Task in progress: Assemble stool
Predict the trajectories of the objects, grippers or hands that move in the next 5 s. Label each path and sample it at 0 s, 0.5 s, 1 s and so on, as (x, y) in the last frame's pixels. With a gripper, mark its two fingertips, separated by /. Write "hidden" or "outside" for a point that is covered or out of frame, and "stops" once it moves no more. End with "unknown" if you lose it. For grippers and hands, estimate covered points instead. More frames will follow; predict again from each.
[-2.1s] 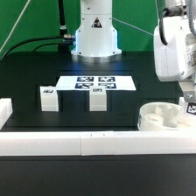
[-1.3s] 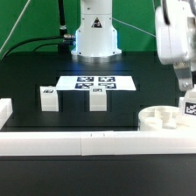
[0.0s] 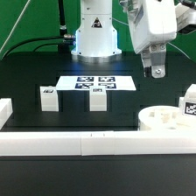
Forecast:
white tagged stool leg: (98, 98) (98, 98) (98, 98) (98, 98) (98, 98) (98, 98) (98, 98) (98, 98) (99, 98) (100, 98) (102, 87)
gripper: (153, 77)/(159, 77) (150, 78)/(167, 76) (102, 85)/(130, 84) (95, 86)/(131, 85) (87, 90)/(124, 88) (79, 91)/(114, 88) (81, 90)/(115, 89) (81, 94)/(113, 93) (85, 99)/(115, 100) (89, 98)/(108, 99) (90, 98)/(106, 99)

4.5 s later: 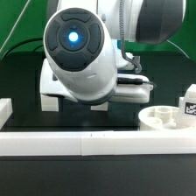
white tagged stool leg: (100, 98) (102, 87) (100, 80) (116, 71) (131, 65) (160, 77) (168, 84) (159, 89) (152, 95) (152, 103) (152, 106)
gripper: (89, 98)/(108, 99) (90, 98)/(106, 99) (95, 68)/(112, 70) (103, 71)/(121, 74) (120, 56)/(141, 58) (146, 60)/(168, 60) (158, 67)/(180, 66) (142, 69)/(164, 69) (143, 79)/(165, 80) (143, 89)/(164, 90) (143, 90)/(168, 91)

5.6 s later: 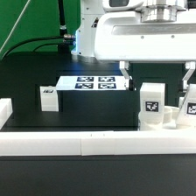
white tagged stool leg: (152, 106) (152, 106) (152, 106) (152, 106) (152, 106) (153, 106) (162, 108) (174, 110) (178, 108) (181, 107) (181, 106)
white tagged stool leg: (190, 107) (190, 107) (190, 107) (190, 107) (190, 107) (190, 107) (188, 101) (180, 98) (173, 97) (167, 96) (165, 96)
gripper: (135, 90)/(176, 91) (132, 86)/(173, 87) (133, 79)/(175, 81) (130, 87)/(172, 90) (138, 94)/(170, 97) (144, 94)/(163, 98) (156, 96)/(166, 102) (171, 96)/(172, 103) (188, 96)/(182, 102) (194, 95)/(189, 100) (189, 86)/(192, 95)

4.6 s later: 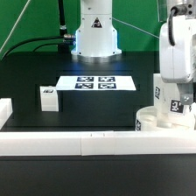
white tagged stool leg: (182, 106) (181, 106) (180, 106) (179, 106) (179, 106) (179, 106) (179, 106) (179, 106) (181, 106) (184, 107) (186, 107)
gripper: (194, 95)/(190, 101) (186, 81)/(194, 89) (172, 78)/outside (166, 80)/outside (161, 81)/outside (169, 87)/outside (168, 93)/outside (173, 100)/outside (177, 97)/outside (176, 98)/outside (177, 98)/outside

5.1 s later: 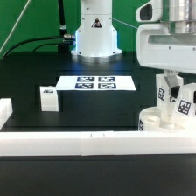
white tagged stool leg: (187, 107) (187, 109) (187, 110) (187, 110) (187, 110) (187, 110) (187, 110) (187, 110) (187, 110) (185, 110) (183, 111)
white tagged stool leg: (169, 96) (174, 96) (176, 96) (175, 97) (175, 97) (175, 97) (175, 97) (175, 97) (175, 97) (177, 97) (181, 96)
gripper: (178, 98)/outside (181, 97)/(190, 102) (188, 100)/(182, 105) outside (189, 85)/outside (177, 88)/outside (169, 93)/outside (186, 97)/outside (180, 102)/outside (179, 100)/outside (175, 99)/(194, 99)

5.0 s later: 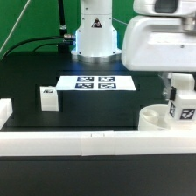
white tagged stool leg: (183, 111) (163, 110) (158, 110) (158, 110) (157, 109) (154, 107) (148, 103) (145, 101) (146, 100) (146, 101) (145, 102)
white tagged stool leg: (181, 96) (187, 101) (187, 103) (187, 104) (187, 104) (186, 105) (185, 108) (184, 109) stops
gripper: (175, 99)/(194, 99) (157, 96)/(177, 101) (152, 95)/(170, 101) (149, 97)/(177, 109) (156, 101)/(173, 109) (157, 101)/(170, 108) (157, 99)/(153, 106) (163, 101)/(159, 108) (177, 102)/(172, 108) (182, 92)/(177, 104) (186, 72)/outside

